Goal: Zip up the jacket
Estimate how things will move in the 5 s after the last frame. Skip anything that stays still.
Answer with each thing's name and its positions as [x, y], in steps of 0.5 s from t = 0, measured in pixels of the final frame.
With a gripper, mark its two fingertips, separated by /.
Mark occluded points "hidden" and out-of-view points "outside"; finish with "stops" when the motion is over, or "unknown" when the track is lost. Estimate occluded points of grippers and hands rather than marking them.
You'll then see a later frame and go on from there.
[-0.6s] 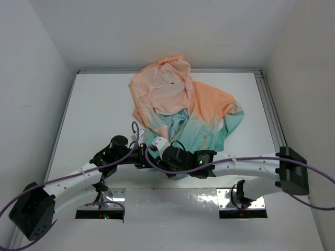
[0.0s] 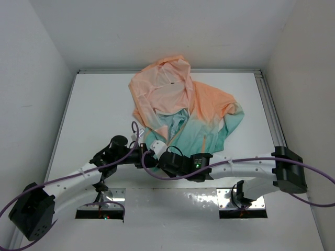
robot's left gripper: [160, 164]/[160, 164] [159, 165]/[159, 165] [159, 165]/[159, 165] [159, 166]/[159, 166] [159, 166]/[159, 166] [158, 167]/[158, 167] [158, 168]/[158, 168] [158, 168]/[158, 168] [157, 161]/[157, 161] [156, 162]/[156, 162] [154, 170]/[157, 170]
robot's right gripper: [164, 166]/[165, 165] [165, 165]/[165, 165] [164, 163]/[164, 163] [162, 163]/[163, 162] [163, 166]/[165, 164] [163, 171]/[166, 168] [163, 170]/[165, 167] [165, 167]/[165, 167] [163, 156]/[163, 156] [163, 157]/[163, 157] [167, 165]/[167, 165]

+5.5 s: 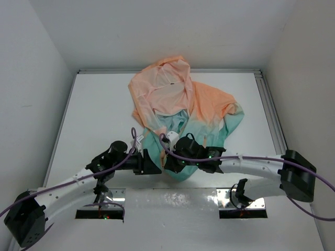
orange and teal jacket: [182, 117] [182, 117] [182, 117] [182, 115] [182, 114] [186, 116] [190, 120] [190, 122] [180, 131] [176, 134] [176, 134]
robot's left gripper: [157, 171]/[161, 171] [158, 168]/[160, 168] [160, 169]/[160, 169] [159, 167]/[159, 167] [157, 160]/[157, 160] [149, 151]/[149, 151] [137, 146]/[137, 146] [128, 145]/[128, 145] [124, 141]/[138, 141] [108, 116]/[123, 116] [117, 119]/[133, 120]
robot's right gripper: [165, 166]/[165, 166] [165, 168]/[165, 168] [164, 167]/[164, 167] [164, 156]/[164, 156] [177, 116]/[177, 116] [215, 75]/[215, 75] [223, 70]/[223, 70] [238, 66]/[238, 66] [234, 75]/[239, 78] [197, 96]/[213, 98] [211, 124]/[226, 123]

